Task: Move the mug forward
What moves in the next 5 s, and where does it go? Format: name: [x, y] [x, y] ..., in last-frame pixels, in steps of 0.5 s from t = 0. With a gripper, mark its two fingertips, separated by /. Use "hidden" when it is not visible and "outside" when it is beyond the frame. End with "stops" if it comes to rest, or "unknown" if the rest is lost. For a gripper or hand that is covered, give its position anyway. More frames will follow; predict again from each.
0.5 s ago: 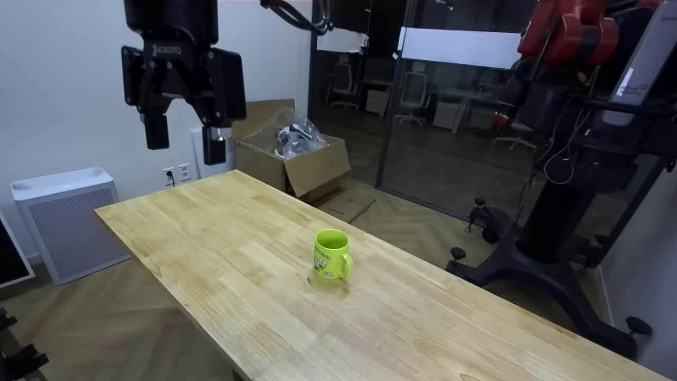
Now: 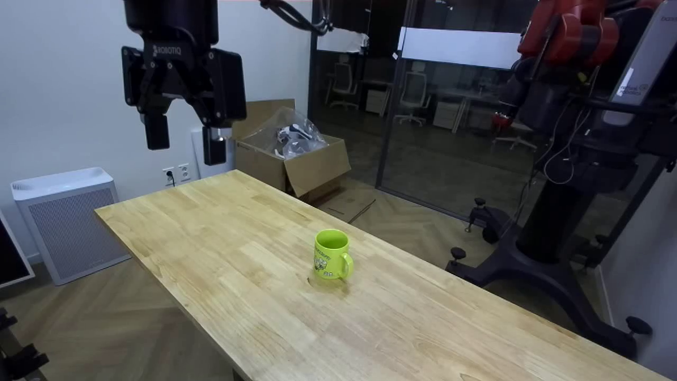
black two-finger gripper: [158, 147]/[215, 163] [216, 146]/[271, 158] [275, 145]/[327, 153] [319, 148]/[369, 153] [308, 166]/[355, 175] [299, 181]/[344, 193] [301, 194]/[346, 203] [303, 209]/[345, 213] [301, 218]/[340, 219] [298, 223]/[335, 226] [292, 235]/[329, 238]

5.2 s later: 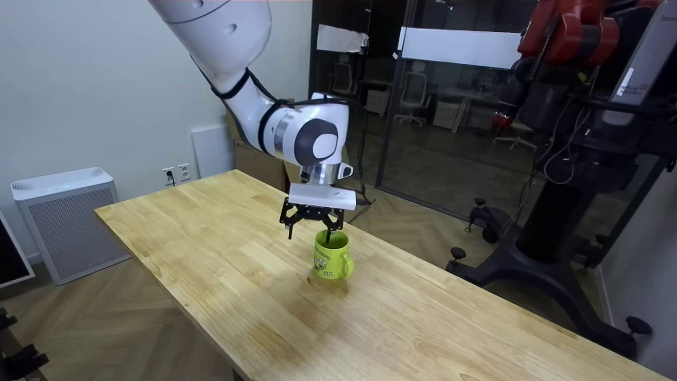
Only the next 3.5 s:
green mug: [332, 255] [332, 255] [324, 259] [311, 264] [281, 278] [269, 283] [265, 284] [260, 286]
black two-finger gripper: [290, 239]/[327, 242] [299, 249]/[324, 249] [298, 254]/[314, 253] [292, 258]/[297, 257] [259, 272]/[266, 270] [242, 272]/[258, 273] [229, 267]/[258, 271] [218, 262]/[259, 270]

